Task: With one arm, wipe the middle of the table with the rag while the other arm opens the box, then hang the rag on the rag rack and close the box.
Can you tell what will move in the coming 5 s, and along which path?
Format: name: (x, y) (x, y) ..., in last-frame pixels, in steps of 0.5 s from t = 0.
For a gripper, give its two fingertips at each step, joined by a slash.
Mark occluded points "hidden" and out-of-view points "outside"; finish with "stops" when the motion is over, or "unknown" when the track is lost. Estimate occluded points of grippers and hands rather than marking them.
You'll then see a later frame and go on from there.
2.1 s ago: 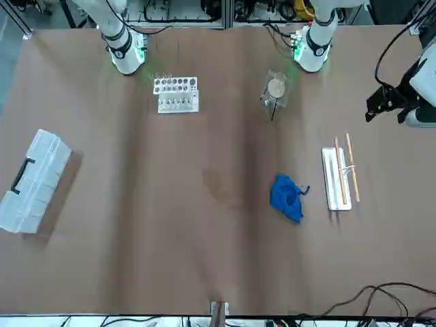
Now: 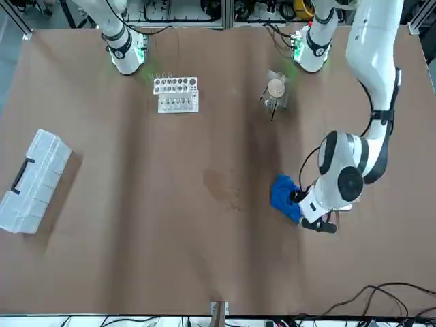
blue rag: (287, 198) (287, 197) (287, 195) (278, 191) (258, 187) (240, 186) (221, 178) (204, 172) (206, 174) (212, 183) (223, 190)
left gripper: outside outside outside outside outside outside (10, 118)/(8, 124) (13, 120)/(10, 126) (16, 122)/(14, 129) (37, 139)/(36, 145) (53, 169)/(49, 180)
right gripper: (291, 198)/(293, 193) (287, 201)/(290, 196) (284, 203)/(287, 199) (274, 199)/(277, 195) (253, 190)/(258, 188) (234, 186)/(239, 184) (216, 178)/(220, 175) (202, 169)/(206, 166) (204, 172)/(209, 170) (213, 183)/(218, 181) (228, 195)/(232, 193)

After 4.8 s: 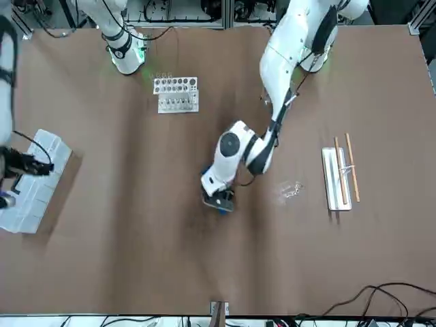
blue rag: (217, 189) (234, 191) (251, 191) (253, 188) (243, 189) (227, 182) (230, 186) (256, 194) (279, 188) (313, 171) (350, 160)
left gripper: (53, 165)/(50, 173) (53, 176)/(49, 189) (46, 185)/(43, 195) (46, 185)/(43, 194) (44, 184)/(41, 193) (33, 179)/(31, 187) (12, 163)/(9, 170) (7, 158)/(5, 166) (9, 163)/(6, 170) (17, 172)/(15, 178) (28, 158)/(25, 165)
right gripper: (221, 193)/(225, 191) (238, 198)/(243, 196) (253, 198)/(258, 196) (253, 197)/(258, 194) (239, 193)/(244, 190) (220, 183)/(225, 180) (230, 190)/(234, 188) (259, 202)/(263, 199) (280, 199)/(284, 195) (316, 182)/(319, 178) (356, 170)/(357, 165)

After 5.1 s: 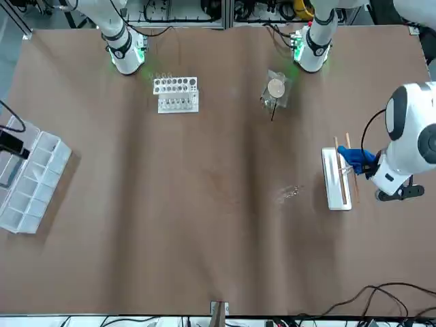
blue rag: (356, 159) (349, 166) (349, 169) (348, 172) (350, 177) stops
left gripper: (29, 152)/(27, 159) (29, 142)/(27, 149) (33, 142)/(30, 150) (35, 143)/(32, 151) (37, 143)/(35, 151) outside outside outside outside (8, 159)/(5, 163) (14, 172)/(11, 177)
right gripper: (363, 170)/(364, 164) (352, 184)/(354, 179) (351, 188)/(353, 183) (348, 190)/(350, 183) (349, 197)/(350, 187) (354, 178)/(355, 166) (358, 159)/(360, 146) (363, 140)/(364, 125) (362, 141)/(363, 126) stops

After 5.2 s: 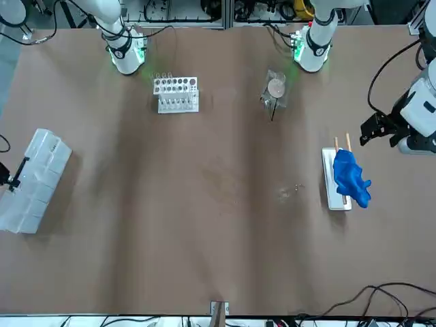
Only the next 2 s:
left gripper: (18, 181)/(15, 186) (18, 184)/(15, 189) (20, 185)/(17, 190) outside (28, 159)/(25, 166)

